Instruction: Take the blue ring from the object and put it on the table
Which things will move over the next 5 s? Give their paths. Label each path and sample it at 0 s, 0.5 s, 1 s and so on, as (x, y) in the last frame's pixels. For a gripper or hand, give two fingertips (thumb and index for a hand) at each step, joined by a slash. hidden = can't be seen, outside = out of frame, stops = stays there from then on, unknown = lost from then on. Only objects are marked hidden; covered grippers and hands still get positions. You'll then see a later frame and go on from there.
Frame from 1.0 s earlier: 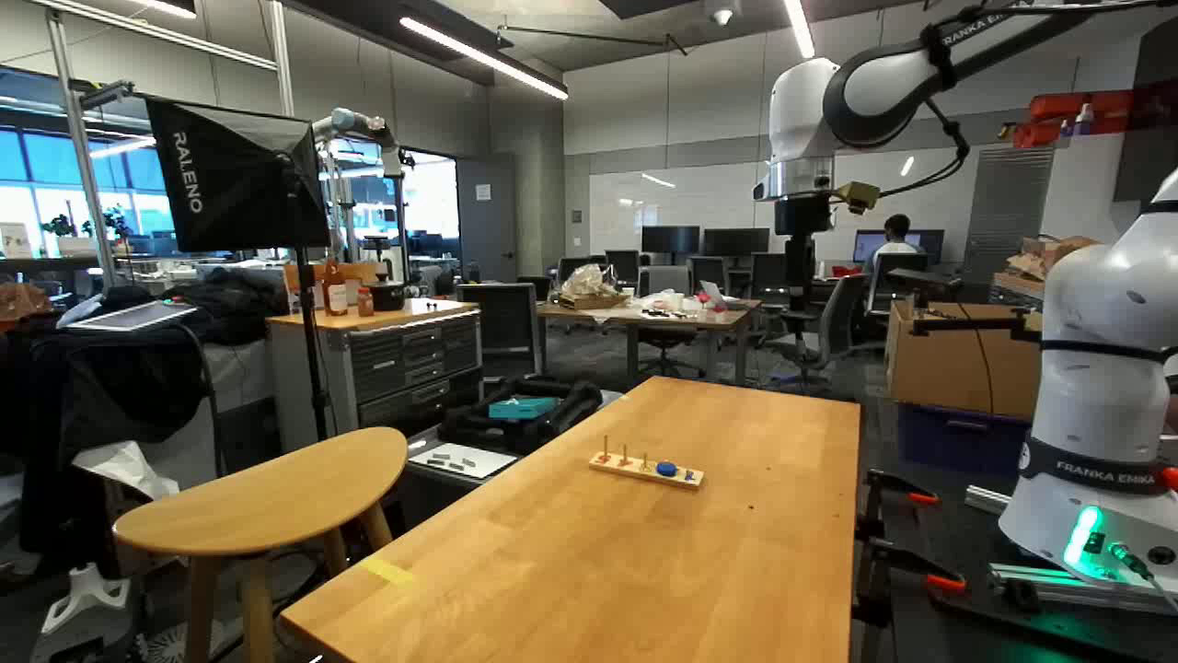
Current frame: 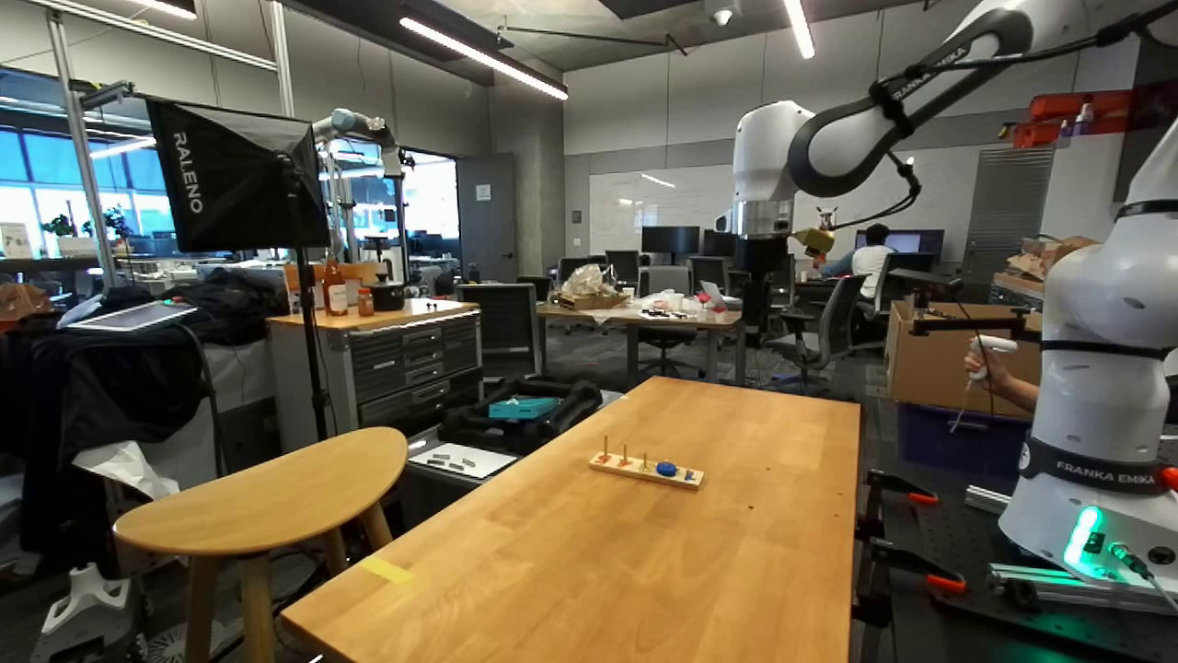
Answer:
blue ring: (666, 470) (666, 470) (666, 470) (666, 470) (666, 470) (664, 467) (657, 454) (650, 420) (673, 437) (685, 445) (685, 449)
white handheld controller: (988, 352) (951, 375) (942, 396) (942, 407) (941, 410) (948, 400) (965, 376) (976, 390) (971, 398) (988, 356) hidden
human hand: (981, 344)/(966, 359) (945, 372)/(931, 384) (937, 392)/(920, 403) (935, 404)/(918, 413) (933, 407)/(917, 417) (941, 396)/(924, 405) (959, 372)/(941, 382) (971, 386)/(954, 396) (965, 394)/(949, 404) (982, 352)/(965, 361) outside
gripper: (760, 332)/(754, 346) (707, 377)/(696, 395) (689, 422)/(674, 442) (676, 443)/(661, 463) (677, 460)/(664, 477) (670, 463)/(663, 473) (661, 454)/(653, 463) (656, 408)/(647, 416) (685, 411)/(676, 419) (690, 417)/(672, 432) (658, 358)/(639, 371)

